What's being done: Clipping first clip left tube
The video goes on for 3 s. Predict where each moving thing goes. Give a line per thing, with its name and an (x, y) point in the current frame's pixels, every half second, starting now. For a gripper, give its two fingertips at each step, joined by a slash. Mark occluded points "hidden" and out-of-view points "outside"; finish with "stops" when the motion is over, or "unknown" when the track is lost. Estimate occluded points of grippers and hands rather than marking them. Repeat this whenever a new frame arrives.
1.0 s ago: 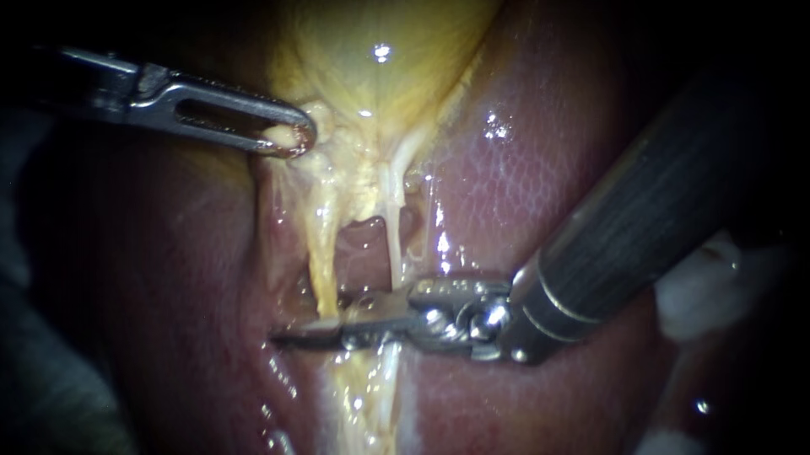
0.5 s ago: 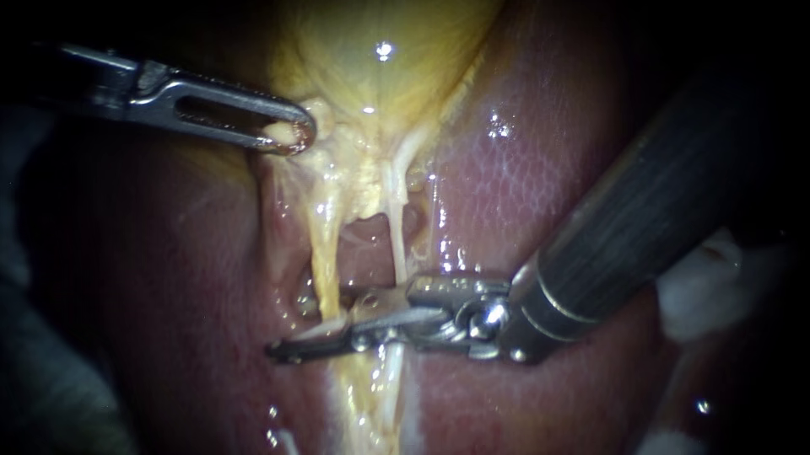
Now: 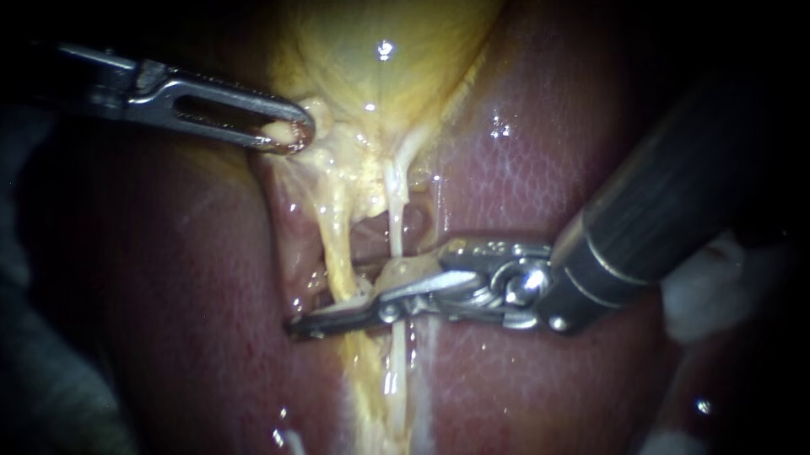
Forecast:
white surgical clip: (337, 302) (334, 316) (331, 330) (330, 346) (331, 352) (328, 356) (327, 359)
yellowish tube: (344, 297) (339, 302) (335, 306) (335, 311) (336, 314) stops
right gripper: (287, 330)/(313, 294) (286, 353)/(300, 307) (288, 375)/(290, 324) (292, 394)/(283, 340) (293, 399)/(282, 349) (288, 396)/(279, 360) (283, 393)/(277, 368)

